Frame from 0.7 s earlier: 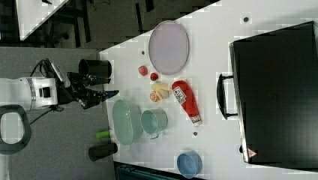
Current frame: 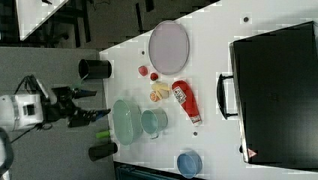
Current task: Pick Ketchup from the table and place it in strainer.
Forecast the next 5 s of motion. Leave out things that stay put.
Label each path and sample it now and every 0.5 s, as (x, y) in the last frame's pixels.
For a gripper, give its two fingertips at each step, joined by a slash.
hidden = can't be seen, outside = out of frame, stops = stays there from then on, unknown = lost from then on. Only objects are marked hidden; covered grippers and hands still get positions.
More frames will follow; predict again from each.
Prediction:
red ketchup bottle: (186, 101) (186, 101) (186, 101) (186, 101) (186, 101) (185, 103) (166, 104) (140, 105) (127, 112) (115, 119) (110, 124)
black two-finger gripper: (97, 93)/(111, 110) (131, 93)/(142, 100) (159, 95)/(169, 92) (169, 100)/(180, 94) (176, 103)/(189, 96) (181, 103)/(192, 99) (165, 104)/(175, 100) (141, 104)/(150, 101) (128, 112)/(136, 110) (115, 120)/(123, 119) (104, 122)/(113, 122)

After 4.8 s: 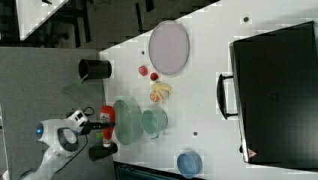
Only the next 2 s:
red ketchup bottle: (107, 124) (115, 123) (123, 123) (127, 122) (127, 122)
black two-finger gripper: (108, 125)/(115, 124) (99, 116)/(109, 118) (91, 107)/(102, 112) (89, 101)/(102, 112) (95, 101)/(108, 120)

